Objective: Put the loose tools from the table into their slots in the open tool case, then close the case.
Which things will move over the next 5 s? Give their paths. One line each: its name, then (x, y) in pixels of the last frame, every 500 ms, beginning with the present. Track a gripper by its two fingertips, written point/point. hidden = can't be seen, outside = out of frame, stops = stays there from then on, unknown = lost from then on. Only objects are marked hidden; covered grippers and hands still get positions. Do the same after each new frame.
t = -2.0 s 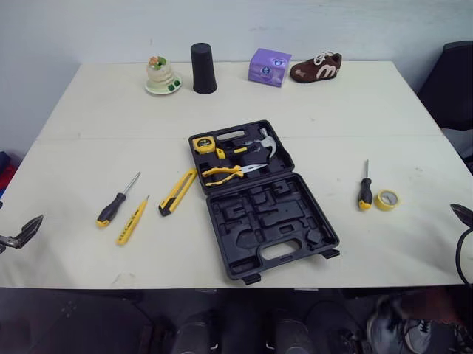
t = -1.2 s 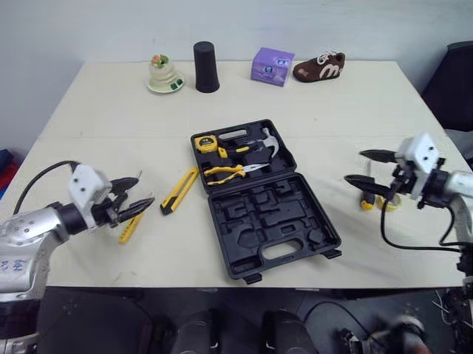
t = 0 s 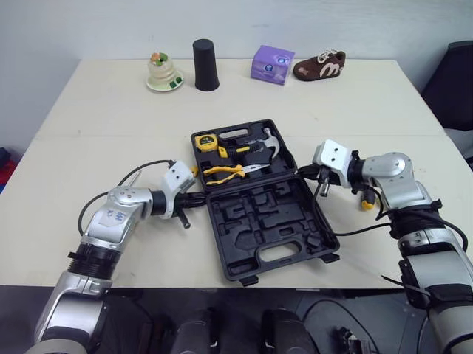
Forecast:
black tool case: (261, 200) (265, 204) (270, 208) (264, 209) (265, 209) (263, 209) stops
black and yellow screwdriver: hidden hidden hidden (125, 196) (126, 196) (123, 197) (121, 198) (119, 199) (116, 197) (113, 195) (189, 182)
left gripper: (208, 201)/(207, 195) (213, 198)/(212, 192) (218, 196)/(218, 190) (173, 181)/(164, 173) (113, 166)/(92, 155) outside outside (105, 206)/(75, 197) (109, 209)/(89, 202) (113, 212)/(103, 207) (188, 191)/(183, 185)
right gripper: (296, 173)/(298, 170) (305, 185)/(306, 181) (315, 196)/(315, 192) (341, 197)/(349, 186) (387, 195)/(407, 173) outside outside (371, 199)/(393, 164) (341, 204)/(360, 164) (310, 209)/(327, 163) (328, 214)/(345, 171)

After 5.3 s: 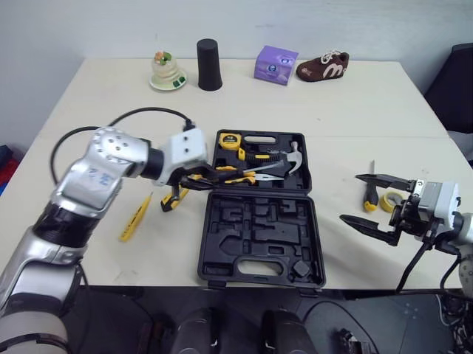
black and yellow screwdriver: (235, 174) (242, 188) (247, 198) (248, 200) (247, 200) (246, 199) (247, 198) (248, 198) (248, 199) stops
left gripper: (234, 178)/(231, 171) (236, 192)/(235, 184) (238, 202)/(238, 194) (240, 203)/(240, 196) (239, 203)/(239, 196) (244, 201)/(245, 184) (250, 196)/(250, 175) (249, 194)/(248, 190) (251, 196)/(251, 193) (241, 191)/(238, 186) (221, 182)/(216, 172)
right gripper: (339, 217)/(355, 176) (336, 228)/(351, 187) (332, 237)/(347, 196) (333, 242)/(349, 201) (332, 239)/(349, 198) (330, 234)/(347, 193) (329, 232)/(347, 191) (327, 228)/(346, 188) (324, 226)/(344, 186) (343, 224)/(369, 188) (377, 222)/(412, 193)

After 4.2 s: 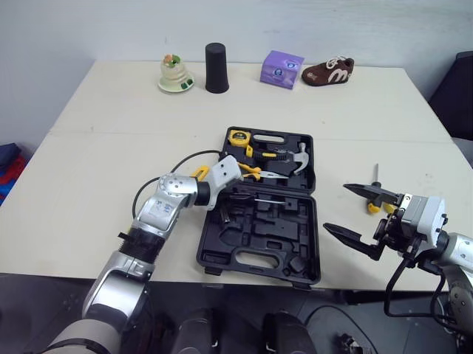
black tool case: (262, 205) (261, 207) (260, 210) (256, 210) stops
black and yellow screwdriver: (249, 199) (248, 201) (247, 203) (243, 204) (243, 204) (243, 204) (243, 204) (243, 204) stops
black and yellow screwdriver: (375, 191) (373, 192) (371, 193) (365, 191) (366, 191) (367, 190) (368, 190) (367, 189) (366, 188) (364, 182) (350, 148)
yellow voltage tester pen: hidden hidden (140, 221) (135, 223) (135, 223) (135, 223) (135, 223) hidden hidden hidden (129, 226)
left gripper: (252, 197)/(251, 194) (233, 188)/(229, 180) (214, 179)/(208, 166) (95, 213)/(62, 199) (139, 204)/(113, 182) (191, 206)/(172, 174) (230, 221)/(216, 181) (232, 230)/(220, 189) (234, 234)/(221, 191) (234, 242)/(224, 197) (217, 248)/(211, 203)
right gripper: (323, 225)/(343, 185) (357, 223)/(386, 190) (390, 221)/(429, 195) outside outside (362, 213)/(398, 202) (341, 201)/(377, 192) (342, 200)/(376, 190) (343, 197)/(373, 190) (354, 190)/(371, 187) (344, 162)/(362, 153)

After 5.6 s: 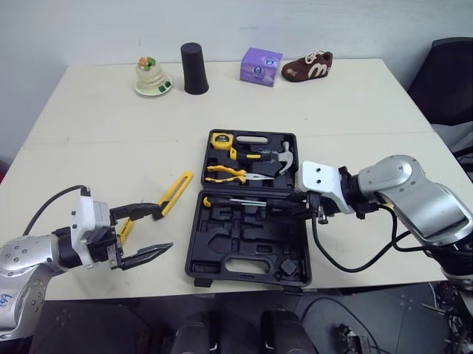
black tool case: (250, 209) (248, 209) (248, 209) (245, 211) stops
black and yellow screwdriver: (271, 204) (262, 209) (262, 212) (256, 215) (254, 221) (254, 221) (254, 222) (253, 223) (255, 224) stops
left gripper: (173, 244)/(161, 207) (173, 246)/(159, 212) (174, 242)/(159, 208) (174, 243)/(158, 209) (172, 246)/(158, 213) (173, 247)/(159, 214) (175, 247)/(160, 214) (176, 248)/(161, 215) (142, 236)/(120, 209) (108, 225)/(79, 204) (37, 246)/(0, 233)
right gripper: (281, 210)/(282, 200) (272, 213)/(273, 205) (268, 217)/(269, 209) (262, 219)/(263, 211) (272, 227)/(272, 199) (264, 227)/(264, 207) (256, 227)/(257, 214) (248, 226)/(249, 222) (290, 221)/(297, 203) (333, 216)/(345, 184) (434, 230)/(469, 209)

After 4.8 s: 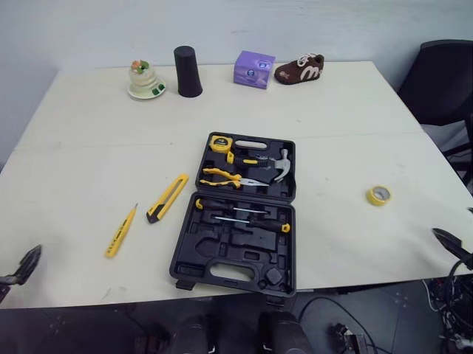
black tool case: (239, 214) (247, 214) (250, 214) (250, 214) (251, 214) (255, 213) (255, 213) (253, 213) (253, 212) (255, 211) (256, 211)
black and yellow screwdriver: (229, 208) (237, 207) (240, 206) (240, 206) (241, 206) (245, 205) (244, 205) (242, 205) (241, 205) (244, 204) (245, 204)
black and yellow screwdriver: (256, 223) (262, 223) (264, 223) (264, 223) (266, 222) (270, 223) (269, 223) (267, 222) (267, 222) (269, 221) (271, 221)
yellow voltage tester pen: (121, 232) (131, 226) (135, 223) (134, 223) (135, 222) (140, 220) (169, 221) (204, 224) (232, 225) (233, 221) (235, 220)
left gripper: (41, 245)/(0, 230) (29, 247)/(0, 239) (56, 243)/(30, 233) (110, 235)/(81, 218) (133, 234)/(103, 223) (141, 229)/(117, 221) (165, 228)/(150, 220) (193, 228)/(187, 219) (216, 228)/(218, 218) (219, 224)/(221, 215) (220, 222)/(222, 212)
right gripper: (432, 229)/(468, 209) (437, 230)/(471, 210) (404, 229)/(431, 201) (345, 227)/(363, 185) (313, 238)/(323, 190) (304, 245)/(312, 196) (308, 246)/(316, 199) (314, 246)/(322, 202) (319, 247)/(326, 204) (317, 250)/(325, 207) (317, 251)/(325, 209)

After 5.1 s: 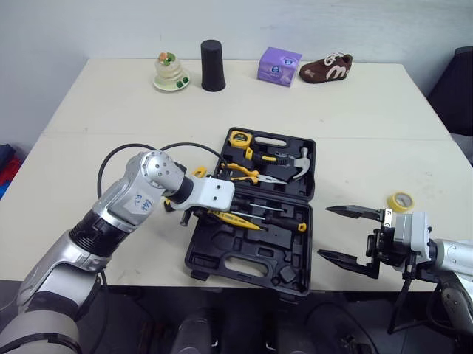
yellow voltage tester pen: (235, 220) (236, 223) (236, 223) (234, 223) (231, 225) (231, 225) (231, 226) (230, 226) (228, 226) (228, 226) (232, 226)
left gripper: (220, 222)/(222, 211) (230, 223)/(240, 195) (240, 223)/(242, 218) (240, 222)/(241, 218) (238, 223)/(239, 219) (166, 231)/(152, 224) (76, 240)/(43, 230) (83, 227)/(48, 214) (148, 205)/(121, 190) (182, 204)/(161, 191) (185, 196)/(174, 187)
right gripper: (317, 251)/(325, 209) (316, 251)/(324, 208) (316, 251)/(325, 209) (322, 264)/(330, 222) (323, 260)/(332, 219) (376, 258)/(383, 223) (442, 256)/(447, 230) (419, 233)/(433, 205) (345, 206)/(371, 172) (316, 221)/(334, 182) (321, 234)/(338, 195)

